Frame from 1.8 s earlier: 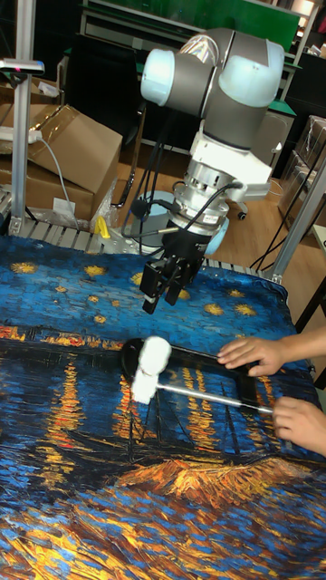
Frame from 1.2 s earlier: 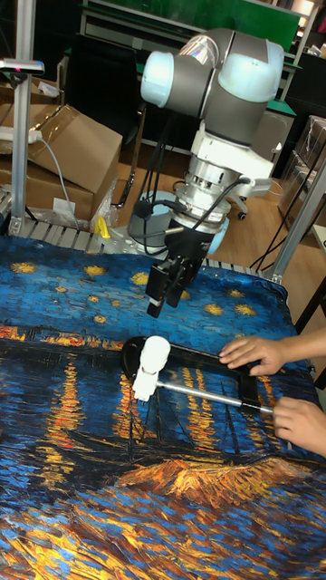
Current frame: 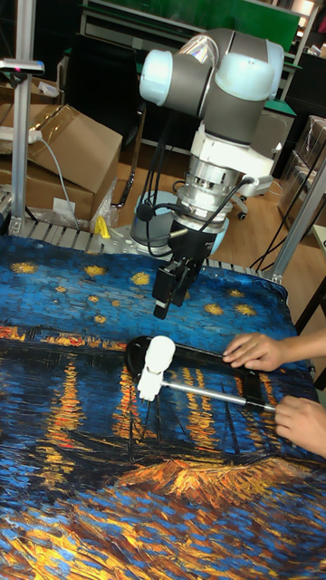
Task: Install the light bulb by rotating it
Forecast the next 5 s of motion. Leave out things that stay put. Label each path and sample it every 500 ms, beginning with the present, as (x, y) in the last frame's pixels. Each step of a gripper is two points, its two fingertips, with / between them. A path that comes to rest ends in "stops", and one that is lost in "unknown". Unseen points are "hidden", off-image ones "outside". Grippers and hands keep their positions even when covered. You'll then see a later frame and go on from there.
white light bulb: (160, 354) (162, 352) (164, 351) (164, 351) (164, 351) (163, 351) (161, 348) (159, 345) stops
white plug-in lamp socket: (151, 383) (153, 381) (154, 379) (154, 379) (154, 379) (153, 379) (151, 375) (150, 372) stops
black two-finger gripper: (159, 317)/(176, 305) (159, 320)/(176, 308) (160, 326)/(177, 312) (160, 337)/(177, 319) (159, 337)/(176, 318) (158, 335)/(174, 316) (159, 339)/(174, 321) (159, 343)/(173, 325) (154, 345)/(168, 327) (152, 347)/(165, 330) (153, 349)/(165, 332)

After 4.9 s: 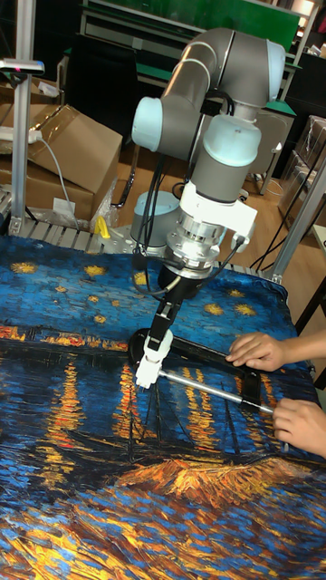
black two-finger gripper: (153, 349)/(165, 331) (153, 351)/(164, 336) (154, 352)/(163, 340) (154, 352)/(164, 340) (154, 352)/(165, 340) (154, 352)/(166, 340) (153, 352)/(168, 341) (151, 352)/(170, 342) (148, 352)/(172, 344) (138, 348)/(172, 344) (138, 345)/(172, 338)

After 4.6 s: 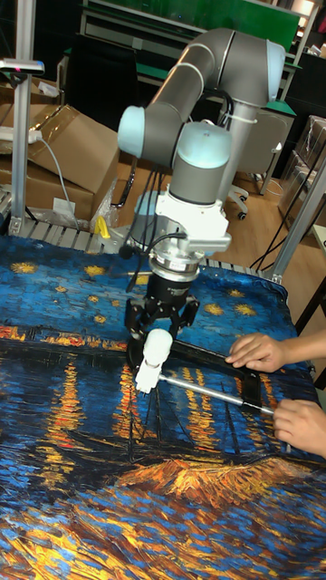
black two-finger gripper: (137, 348)/(172, 344) (138, 344)/(173, 337) (139, 340)/(174, 329) (144, 344)/(171, 328) (149, 348)/(168, 329) (150, 350)/(166, 332) (151, 352)/(164, 337) (152, 353)/(163, 340) (152, 353)/(163, 340) (151, 352)/(164, 340) (148, 351)/(165, 340)

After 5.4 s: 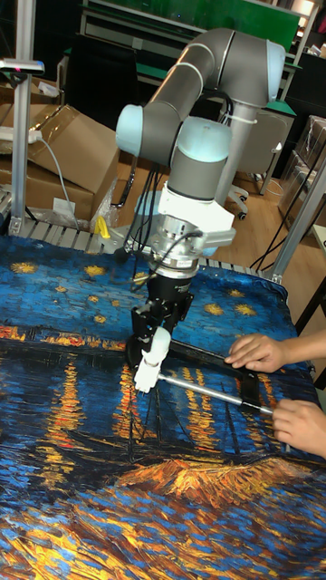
black two-finger gripper: (146, 351)/(166, 340) (137, 351)/(164, 342) (131, 350)/(164, 342) (139, 348)/(166, 338) (141, 349)/(164, 337) (144, 350)/(162, 335) (146, 351)/(161, 335) (148, 353)/(161, 337) (149, 354)/(161, 338) stops

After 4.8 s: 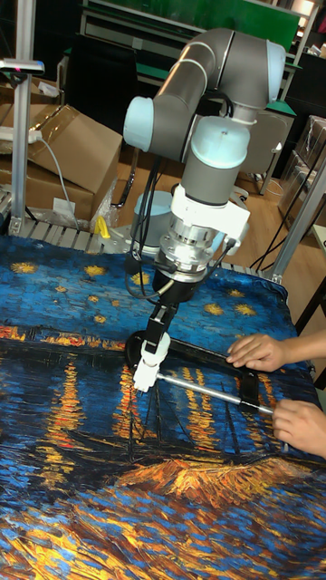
black two-finger gripper: (150, 352)/(161, 340) (151, 352)/(161, 340) (152, 352)/(162, 340) (151, 352)/(162, 340) (150, 351)/(164, 340) (148, 351)/(166, 340) (147, 351)/(167, 341) (146, 352)/(168, 343) (142, 352)/(169, 344) (133, 350)/(169, 344) (133, 349)/(169, 340)

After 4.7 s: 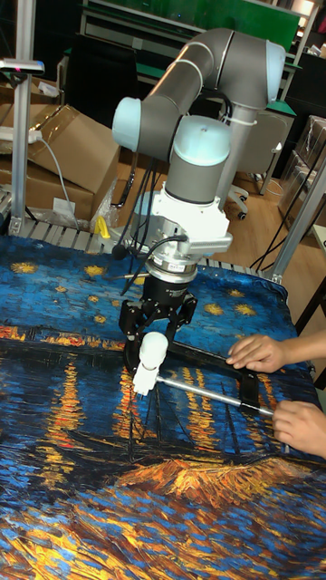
black two-finger gripper: (130, 350)/(169, 344) (136, 349)/(169, 337) (140, 350)/(167, 334) (143, 352)/(163, 334) (145, 356)/(160, 338) (146, 361)/(159, 342) (146, 361)/(159, 343) (145, 361)/(160, 345) (145, 361)/(161, 346) (144, 360)/(162, 347) (143, 360)/(164, 348)

